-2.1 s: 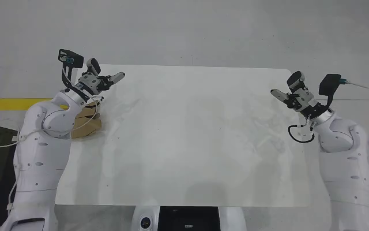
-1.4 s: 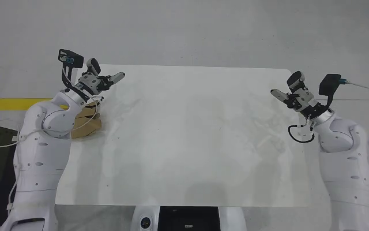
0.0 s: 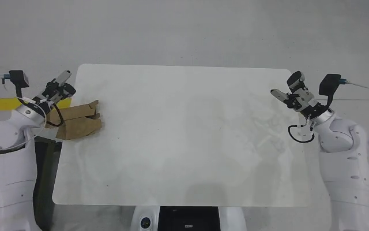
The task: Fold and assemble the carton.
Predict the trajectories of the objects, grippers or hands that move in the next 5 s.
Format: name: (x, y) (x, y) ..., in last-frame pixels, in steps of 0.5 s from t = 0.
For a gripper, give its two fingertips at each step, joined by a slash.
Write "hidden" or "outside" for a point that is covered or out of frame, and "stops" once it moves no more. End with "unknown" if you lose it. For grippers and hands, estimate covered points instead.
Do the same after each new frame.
brown cardboard carton: (76, 120) (76, 120) (76, 120) (76, 120) (76, 120) (76, 117) (76, 104) (103, 110) (131, 117) (155, 122) (160, 120)
robot's left gripper: (70, 86)/(67, 72) (35, 97)/(18, 77) (21, 122)/(6, 99) (44, 131)/(34, 108) (53, 133)/(47, 113) (52, 116)/(51, 115) (47, 97)/(47, 97) (77, 65)/(77, 65) (127, 75)/(127, 75) (153, 92)/(153, 92) (164, 89)/(164, 89)

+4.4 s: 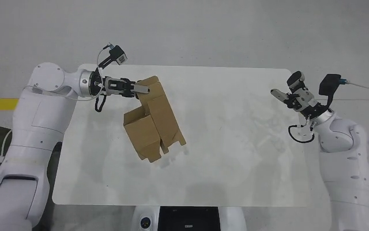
brown cardboard carton: (153, 122) (159, 121) (165, 119) (167, 119) (168, 119) (174, 120) (182, 122) (191, 125) (193, 126) (192, 126) (195, 125)
robot's left gripper: (149, 91)/(149, 91) (164, 89)/(164, 89) (164, 89)/(164, 89) (164, 89)/(164, 89) (164, 89)/(164, 89) (165, 91)/(165, 91) (177, 95)/(177, 95) (193, 96)/(193, 97) (197, 97)/(197, 97) (198, 100)/(198, 100) (196, 92)/(199, 94)
robot's right gripper: (272, 92)/(290, 73) (272, 92)/(290, 73) (272, 92)/(290, 73) (272, 92)/(290, 73) (272, 92)/(290, 73) (263, 97)/(276, 78) (242, 108)/(243, 95) (223, 119)/(221, 106) (208, 131)/(206, 115) (200, 126)/(200, 125) (204, 122)/(203, 122)

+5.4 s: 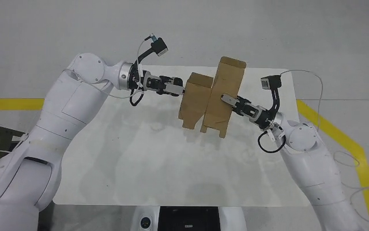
brown cardboard carton: (212, 97) (216, 89) (213, 89) (212, 93) (206, 113) (199, 132) (196, 138) (196, 138) (203, 118) (211, 91) (207, 94)
robot's left gripper: (182, 88)/(183, 92) (181, 95)/(182, 98) (188, 99)/(189, 102) (189, 100)/(189, 100) (176, 109)/(176, 109) (177, 135)/(177, 135) (173, 139)/(173, 139) (173, 138)/(173, 138) (168, 115)/(172, 116) (169, 91)/(167, 98) (171, 81)/(164, 79)
robot's right gripper: (221, 96)/(221, 96) (226, 86)/(226, 86) (222, 87)/(222, 87) (221, 88)/(221, 88) (243, 99)/(234, 100) (243, 125)/(232, 120) (234, 134)/(222, 130) (219, 134)/(219, 134) (225, 123)/(225, 123) (233, 96)/(233, 96) (227, 102)/(227, 102)

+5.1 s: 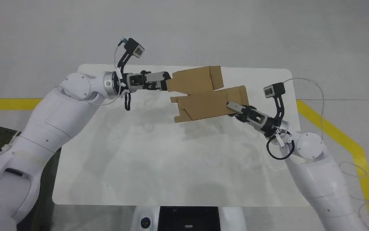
brown cardboard carton: (206, 95) (208, 91) (203, 93) (201, 95) (202, 95) (202, 95) (202, 95) (195, 95) (191, 99) (193, 106) (195, 112)
robot's left gripper: (171, 81)/(163, 76) (173, 81)/(156, 67) (174, 77)/(158, 62) (177, 80)/(163, 63) (179, 84)/(172, 70) (178, 84)/(175, 75) (179, 85)/(178, 82) (179, 83)/(179, 83) (177, 91)/(177, 91) (184, 101)/(184, 101) (187, 104)/(187, 104)
robot's right gripper: (227, 103)/(227, 103) (228, 99)/(227, 99) (223, 100)/(223, 101) (222, 102)/(222, 102) (223, 102)/(223, 102) (223, 103)/(223, 103) (222, 103)/(222, 103) (227, 108)/(225, 107) (232, 110)/(232, 109) (223, 119)/(212, 113) (215, 110)/(210, 107)

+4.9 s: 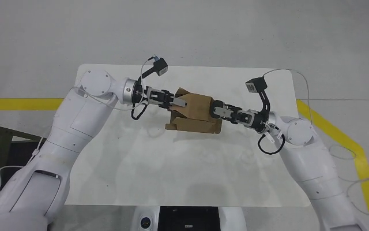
brown cardboard carton: (194, 112) (198, 114) (201, 116) (204, 118) (205, 117) (205, 113) (202, 114) (203, 116) (203, 120) (202, 126) (202, 126)
robot's left gripper: (187, 105)/(187, 105) (189, 105)/(189, 105) (189, 108)/(189, 108) (191, 112)/(191, 112) (187, 109)/(190, 106) (189, 106)/(182, 97) (195, 110)/(190, 101) (193, 107)/(190, 100) (186, 103)/(182, 94) (188, 106)/(185, 98) (189, 109)/(186, 101)
robot's right gripper: (216, 111)/(210, 107) (212, 112)/(209, 110) (206, 115)/(203, 113) (202, 117)/(200, 116) (202, 114)/(202, 114) (202, 109)/(202, 109) (197, 111)/(197, 111) (202, 109)/(202, 109) (200, 118)/(200, 118) (197, 127)/(197, 126) (198, 124)/(198, 124)

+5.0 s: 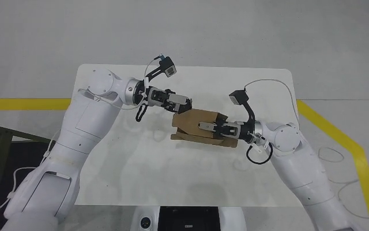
brown cardboard carton: (202, 126) (208, 111) (208, 105) (214, 104) (216, 107) (214, 110) (212, 111) (210, 112) (207, 115) (205, 117) (203, 117)
robot's left gripper: (189, 109)/(186, 101) (186, 110)/(182, 103) (188, 114)/(183, 108) (184, 106)/(178, 99) (163, 97)/(165, 90) (166, 105)/(175, 103) (168, 103)/(176, 102) (167, 107)/(176, 106) (173, 111)/(183, 112) (176, 109)/(186, 110) (178, 109)/(188, 110)
robot's right gripper: (198, 124)/(198, 124) (205, 108)/(205, 108) (205, 100)/(205, 100) (211, 98)/(211, 98) (217, 104)/(217, 104) (213, 108)/(213, 108) (212, 108)/(212, 108) (210, 108)/(210, 108) (206, 112)/(206, 112) (202, 120)/(202, 120) (197, 120)/(197, 120)

